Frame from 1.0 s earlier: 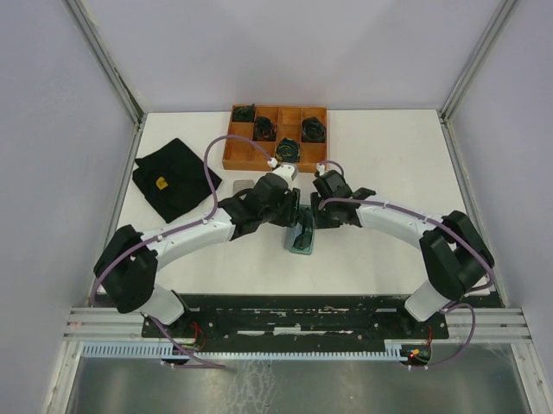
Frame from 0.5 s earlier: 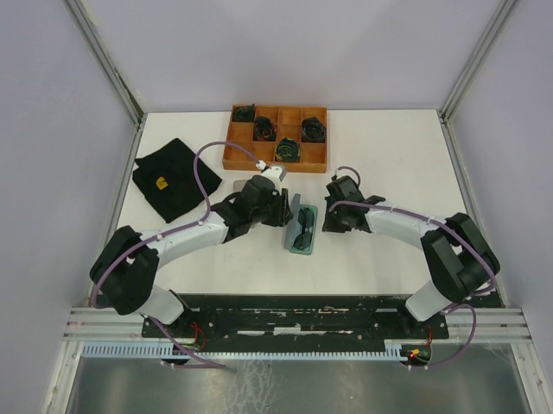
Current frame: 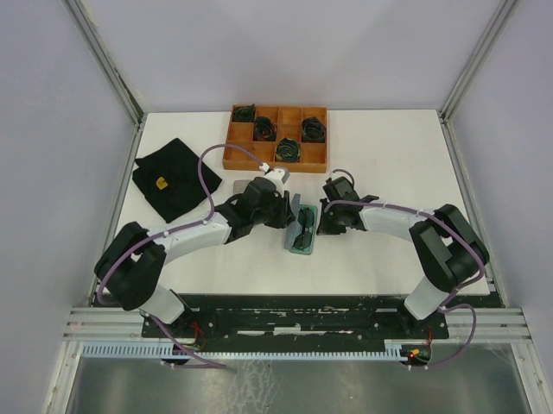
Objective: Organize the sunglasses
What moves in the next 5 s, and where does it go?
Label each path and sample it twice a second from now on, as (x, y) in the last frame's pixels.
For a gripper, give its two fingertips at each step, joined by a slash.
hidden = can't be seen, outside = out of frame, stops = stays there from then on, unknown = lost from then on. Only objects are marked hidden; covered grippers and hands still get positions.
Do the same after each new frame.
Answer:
blue glasses case: (301, 227) (301, 227) (302, 228) (302, 229) (302, 229) (302, 229) (302, 229) (300, 227) (290, 215) (282, 204) (282, 204)
robot's left gripper: (290, 217)/(294, 218) (295, 219)/(298, 219) (302, 231)/(305, 232) (292, 217)/(298, 218) (230, 198)/(250, 199) (208, 210)/(228, 211) (208, 213)/(228, 214) (208, 213)/(228, 214) (208, 214)/(228, 215) (212, 216)/(232, 217) (225, 216)/(253, 220)
robot's right gripper: (318, 232)/(318, 232) (316, 231)/(316, 231) (316, 228)/(316, 228) (328, 225)/(338, 226) (301, 221)/(327, 221) (286, 223)/(312, 221) (291, 226)/(316, 223) (292, 229)/(313, 228) (276, 215)/(296, 213) (271, 204)/(294, 202) (290, 189)/(316, 182)

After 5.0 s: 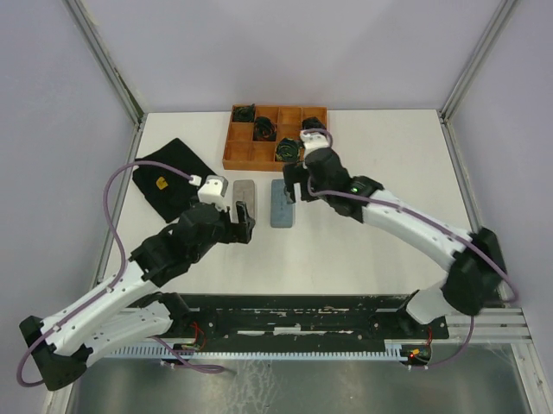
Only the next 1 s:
robot's left gripper: (224, 217)/(252, 220) (208, 210)/(237, 211) (180, 224)/(208, 219)
robot's right gripper: (287, 189)/(313, 182) (359, 207)/(389, 199) (374, 227)/(404, 222)

